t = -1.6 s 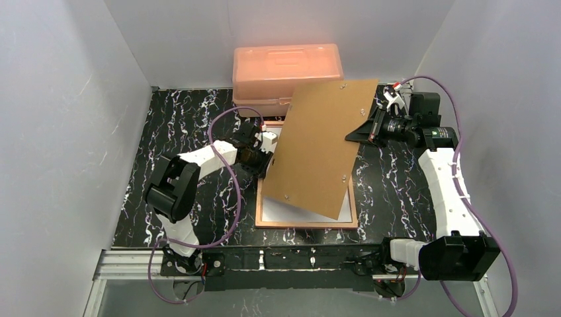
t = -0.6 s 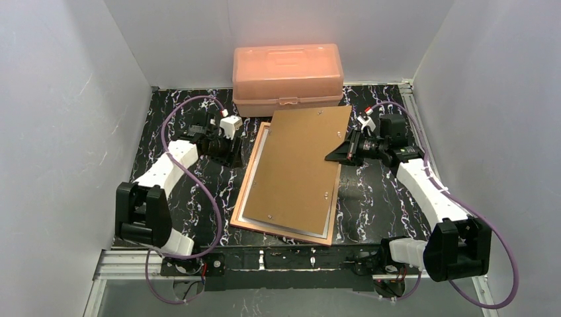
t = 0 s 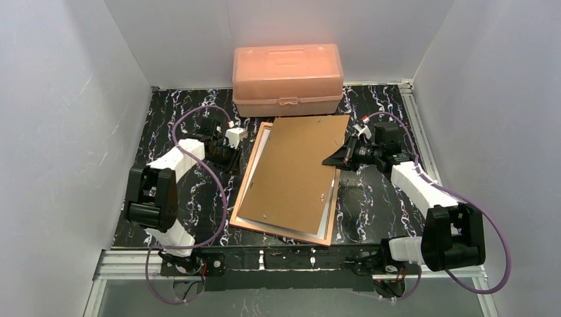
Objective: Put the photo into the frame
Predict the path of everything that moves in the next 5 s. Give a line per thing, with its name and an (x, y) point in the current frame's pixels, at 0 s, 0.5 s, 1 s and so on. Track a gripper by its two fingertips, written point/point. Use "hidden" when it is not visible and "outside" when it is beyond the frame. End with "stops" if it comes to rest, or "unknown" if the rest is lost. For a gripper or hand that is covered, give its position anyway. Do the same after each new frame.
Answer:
robot's left gripper: (238, 174)/(241, 175) (242, 178)/(243, 178) (241, 180)/(241, 180) (241, 181)/(241, 181) (241, 181)/(241, 181) (241, 181)/(241, 181) (240, 183)/(240, 183) (240, 183)/(240, 183) (240, 186)/(240, 186) stops
robot's right gripper: (324, 162)/(324, 162) (322, 165)/(322, 165) (320, 168)/(320, 168) (318, 165)/(318, 165) (318, 166)/(318, 166) (317, 170)/(324, 174) (313, 169)/(334, 173) (315, 166)/(326, 167) (263, 186)/(271, 186) (248, 193)/(258, 193) (243, 192)/(252, 192)

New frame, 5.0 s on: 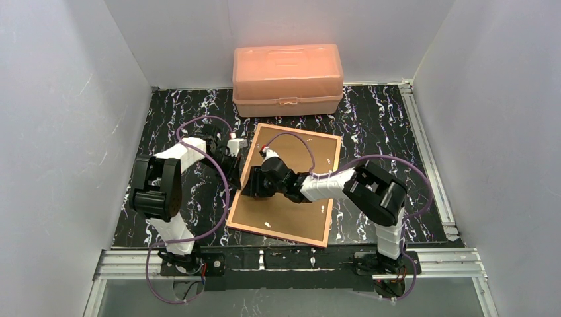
robot's left gripper: (242, 188)/(242, 188) (242, 188)/(242, 188) (242, 188)/(242, 188) (242, 188)/(242, 188) (242, 188)/(242, 188) (242, 188)/(242, 188) (239, 173)/(239, 173) (246, 164)/(246, 164) stops
robot's right gripper: (243, 192)/(252, 192) (238, 191)/(247, 191) (241, 187)/(250, 187) (238, 189)/(247, 189) (236, 190)/(244, 189) (235, 191)/(242, 190) (247, 170)/(256, 170) (260, 145)/(270, 146) (255, 143)/(266, 144) (253, 143)/(262, 144) (251, 143)/(260, 144)

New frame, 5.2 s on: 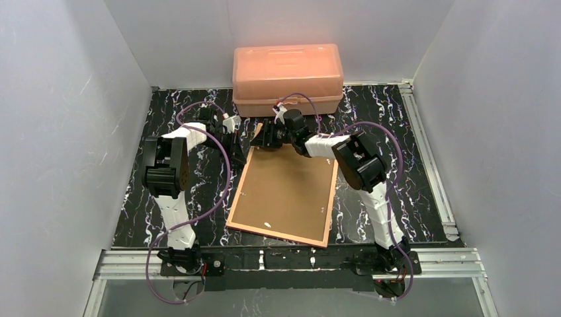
brown backing board: (288, 183) (288, 183) (288, 183) (288, 183) (288, 183) (284, 181) (276, 177) (239, 186) stops
wooden picture frame: (288, 183) (288, 183) (288, 183) (288, 183) (288, 183) (284, 181) (276, 177) (239, 186) stops
robot's left gripper: (247, 162)/(247, 162) (247, 162)/(247, 162) (247, 162)/(247, 162) (246, 164)/(246, 164) (229, 188)/(229, 188) (232, 204)/(232, 204) (234, 209)/(234, 209) (239, 226)/(239, 226) (216, 144)/(216, 144) (195, 124)/(196, 125) (199, 133)/(199, 133)
robot's right gripper: (251, 143)/(259, 144) (249, 143)/(257, 144) (249, 144)/(256, 145) (248, 143)/(257, 144) (306, 118)/(326, 124) (328, 158)/(347, 169) (303, 146)/(321, 153) (265, 160)/(284, 162) (274, 176)/(293, 174) (295, 217)/(306, 215) (294, 236)/(298, 236)

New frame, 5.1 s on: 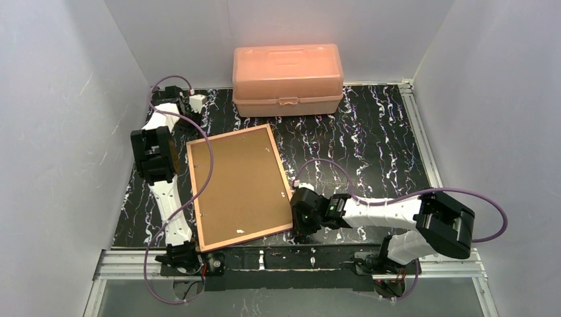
brown backing board: (239, 186) (246, 180) (254, 177) (259, 180) (259, 180) (261, 180) (276, 183) (283, 185) stops
wooden picture frame: (239, 186) (246, 180) (254, 177) (259, 180) (259, 180) (261, 180) (276, 183) (283, 185) stops
robot's left gripper: (199, 137)/(200, 137) (195, 147)/(195, 147) (195, 182)/(195, 182) (214, 191)/(214, 191) (192, 152)/(192, 152) (199, 165)/(199, 165) (223, 169)/(223, 169) (222, 164)/(226, 165) (225, 169)/(226, 169) stops
robot's right gripper: (293, 233)/(297, 232) (301, 210)/(305, 211) (316, 183)/(320, 183) (320, 187)/(324, 188) (322, 169)/(333, 172) (309, 162)/(330, 167) (307, 162)/(327, 169) (270, 165)/(289, 167) (244, 158)/(259, 160) (229, 160)/(243, 162) (227, 160)/(239, 163)

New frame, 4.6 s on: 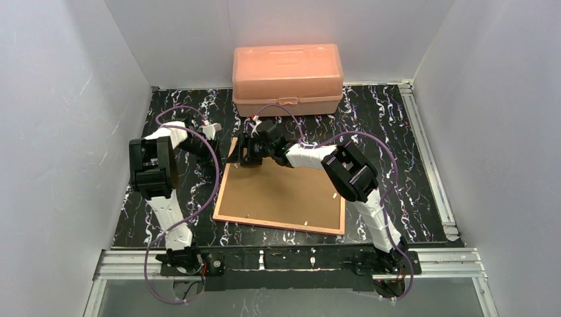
brown backing board: (283, 185) (283, 185) (283, 185) (283, 185) (283, 185) (283, 185) (287, 186) (277, 186) (265, 186) stops
wooden picture frame: (283, 185) (283, 185) (283, 185) (283, 185) (283, 185) (283, 185) (287, 186) (277, 186) (265, 186) stops
robot's left gripper: (223, 171)/(225, 170) (225, 172)/(226, 172) (225, 172)/(226, 172) (226, 172)/(226, 172) (225, 173)/(226, 172) (220, 181)/(220, 181) (221, 195)/(221, 195) (215, 204)/(215, 204) (207, 217)/(207, 220) (198, 144)/(201, 146) (203, 151)/(205, 152)
robot's right gripper: (228, 160)/(241, 162) (225, 161)/(237, 164) (225, 161)/(236, 164) (222, 162)/(233, 165) (222, 163)/(233, 166) (293, 132)/(310, 140) (337, 168)/(356, 180) (315, 154)/(335, 162) (295, 146)/(317, 151) (309, 176)/(331, 184) (304, 211)/(324, 222)

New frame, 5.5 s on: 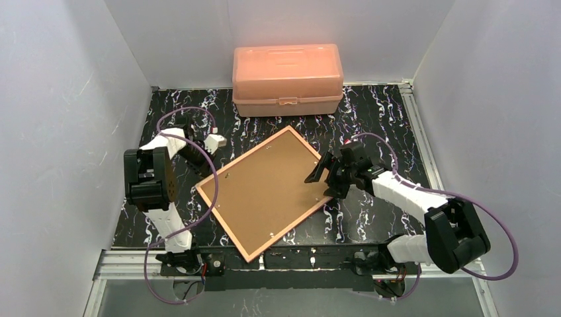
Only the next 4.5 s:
brown backing board: (267, 190) (275, 191) (283, 193) stops
wooden picture frame: (267, 190) (275, 191) (283, 193) stops
robot's left gripper: (208, 179)/(209, 179) (219, 195)/(220, 196) (214, 189)/(215, 189) (223, 191)/(223, 191) (226, 205)/(227, 205) (222, 183)/(224, 184) (227, 192)/(229, 192) (228, 193)/(231, 193) stops
robot's right gripper: (306, 180)/(324, 193) (309, 168)/(328, 179) (325, 184)/(345, 194) (323, 187)/(343, 198) (315, 165)/(334, 174) (278, 168)/(297, 171) (239, 199)/(256, 198) (228, 201)/(244, 200) (224, 202)/(240, 201) (221, 202)/(236, 201)

